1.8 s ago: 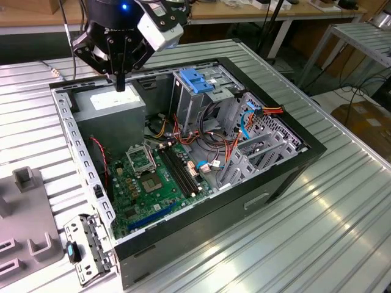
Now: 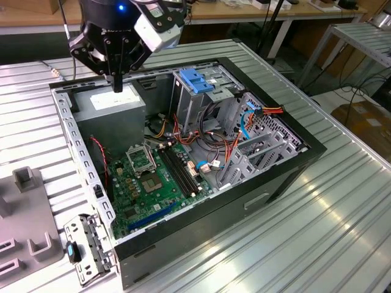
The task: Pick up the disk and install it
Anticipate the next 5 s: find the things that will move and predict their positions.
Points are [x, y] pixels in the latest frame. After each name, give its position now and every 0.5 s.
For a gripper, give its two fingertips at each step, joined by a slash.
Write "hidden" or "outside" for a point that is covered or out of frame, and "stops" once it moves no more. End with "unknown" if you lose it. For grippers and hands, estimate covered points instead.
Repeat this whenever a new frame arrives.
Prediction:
gripper: [120, 91]/[119, 91] [119, 91]/[119, 91] [119, 91]/[119, 91] [118, 92]/[117, 92] [117, 92]/[117, 92] [116, 92]/[116, 92] [115, 92]/[114, 92] [113, 93]/[113, 93] [110, 93]/[110, 94] [107, 94]/[107, 94] [105, 95]/[105, 95]

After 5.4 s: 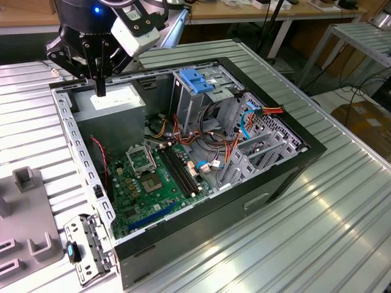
gripper: [103, 95]/[103, 95] [101, 96]/[100, 96] [99, 96]/[99, 96] [96, 97]/[96, 97] [95, 98]/[94, 98] [93, 98]/[92, 98] [91, 99]/[90, 99] [89, 99]/[88, 99] [87, 100]/[86, 100] [85, 100]/[85, 100] [83, 101]/[83, 101]

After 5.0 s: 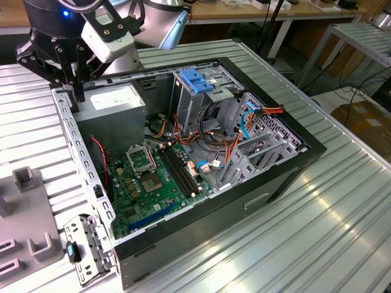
gripper: [83, 101]/[83, 101] [81, 101]/[80, 101] [79, 102]/[78, 102] [77, 102]/[76, 103] [75, 103]/[75, 103] [74, 103]/[73, 103] [72, 104]/[71, 104] [70, 104]/[70, 104] [68, 105]/[68, 105] [67, 105]/[66, 105] [65, 106]/[64, 106]

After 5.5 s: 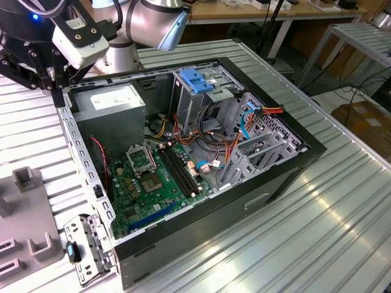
gripper: [63, 106]/[63, 106] [61, 107]/[61, 107] [59, 107]/[58, 107] [57, 108]/[56, 108] [53, 109]/[53, 109] [51, 109]/[51, 109] [49, 110]/[49, 110] [47, 110]/[47, 111] [44, 111]/[43, 111] [40, 112]/[39, 112] [37, 113]/[37, 113]

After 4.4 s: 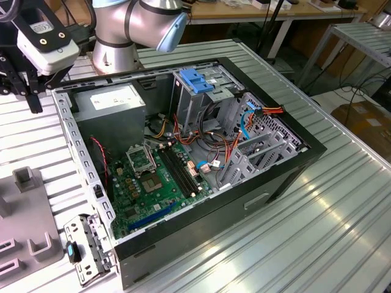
gripper: [41, 112]/[40, 112] [38, 113]/[37, 113] [36, 113]/[35, 113] [33, 114]/[32, 114] [30, 115]/[30, 115] [28, 115]/[28, 115] [26, 116]/[26, 116] [24, 116]/[23, 116] [21, 117]/[21, 117] [18, 118]/[17, 118] [11, 119]/[10, 119]

